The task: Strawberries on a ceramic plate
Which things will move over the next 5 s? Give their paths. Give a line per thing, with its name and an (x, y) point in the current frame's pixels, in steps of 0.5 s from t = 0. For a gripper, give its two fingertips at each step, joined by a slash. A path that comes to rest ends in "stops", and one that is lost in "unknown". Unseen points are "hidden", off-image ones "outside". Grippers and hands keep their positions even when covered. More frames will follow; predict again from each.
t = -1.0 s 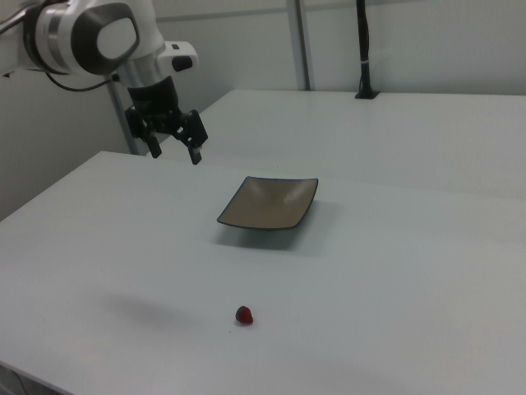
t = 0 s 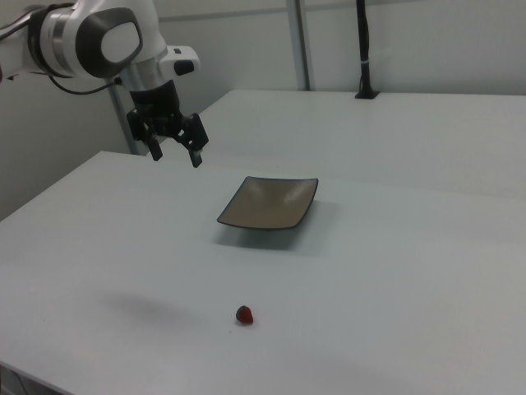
red strawberry: (244, 315) (244, 315) (244, 315) (244, 315) (244, 315) (244, 315) (244, 315) (244, 315) (244, 315) (244, 301) (243, 279)
gripper: (197, 165)/(161, 159) (197, 173)/(154, 173) (206, 188)/(160, 192) (222, 220)/(175, 222) (238, 257)/(193, 262) (256, 283)/(213, 289) (264, 299)/(222, 306) (262, 305)/(224, 311) (257, 315)/(230, 319) (252, 316)/(238, 318) (252, 277)/(237, 280)

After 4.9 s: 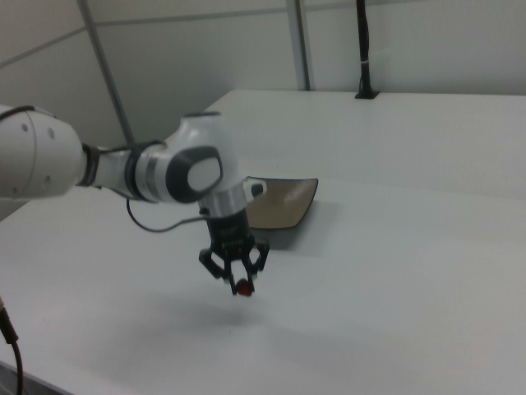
red strawberry: (243, 288) (240, 246) (238, 204) (240, 182) (251, 187) (262, 192) (267, 201) (269, 211) stops
gripper: (252, 291)/(237, 294) (245, 229)/(230, 231) (237, 199)/(222, 199) (249, 179)/(236, 178) (262, 174)/(250, 173) (271, 192)/(261, 190) (273, 204)/(262, 202) (277, 204)/(258, 201) (277, 186)/(246, 183) (242, 175)/(207, 169) (202, 166)/(167, 157)

